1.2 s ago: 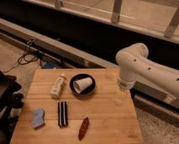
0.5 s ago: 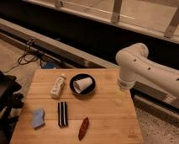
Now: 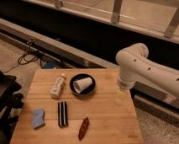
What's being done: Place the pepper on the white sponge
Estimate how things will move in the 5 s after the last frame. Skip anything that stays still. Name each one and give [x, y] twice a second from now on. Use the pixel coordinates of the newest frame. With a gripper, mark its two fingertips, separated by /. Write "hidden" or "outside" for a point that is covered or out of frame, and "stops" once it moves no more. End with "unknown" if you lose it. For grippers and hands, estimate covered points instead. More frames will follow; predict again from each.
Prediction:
robot's right gripper: [119, 104]/[126, 87] [119, 104]/[126, 87] [115, 105]/[123, 88] [110, 106]/[119, 89] [106, 108]/[115, 91] [104, 107]/[111, 89] [95, 110]/[92, 91] [93, 115]/[90, 96] [90, 119]/[89, 99] [88, 124]/[88, 104] [87, 127]/[87, 107]

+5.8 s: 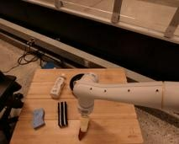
dark red pepper: [84, 129] [84, 129] [83, 129] [83, 129] [83, 130] [83, 130] [82, 130] [82, 130] [81, 130] [80, 129] [74, 120]
robot's right gripper: [84, 130]/[85, 109] [83, 131]/[83, 110] [80, 136]/[76, 115] [81, 135]/[77, 116] [82, 135]/[78, 116] [90, 138]/[85, 117] [88, 139]/[82, 118] [86, 137]/[79, 117] [84, 138]/[79, 123] [82, 129]/[80, 124] [77, 119]/[75, 114]

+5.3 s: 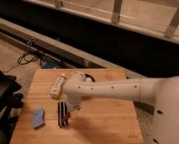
dark red pepper: [70, 115] [65, 114] [59, 114] [53, 114] [47, 114] [43, 115] [39, 114] [35, 114] [33, 114] [33, 114] [34, 115]
robot's right gripper: [70, 115]/[68, 110] [64, 112]/[62, 107] [56, 112]/[54, 108] [49, 113]/[46, 109] [47, 114]/[44, 111] [43, 114]/[42, 113] [42, 114]/[41, 113] [33, 113]/[32, 112] [35, 114]/[30, 110] [37, 116]/[29, 108] [37, 116]/[29, 107]

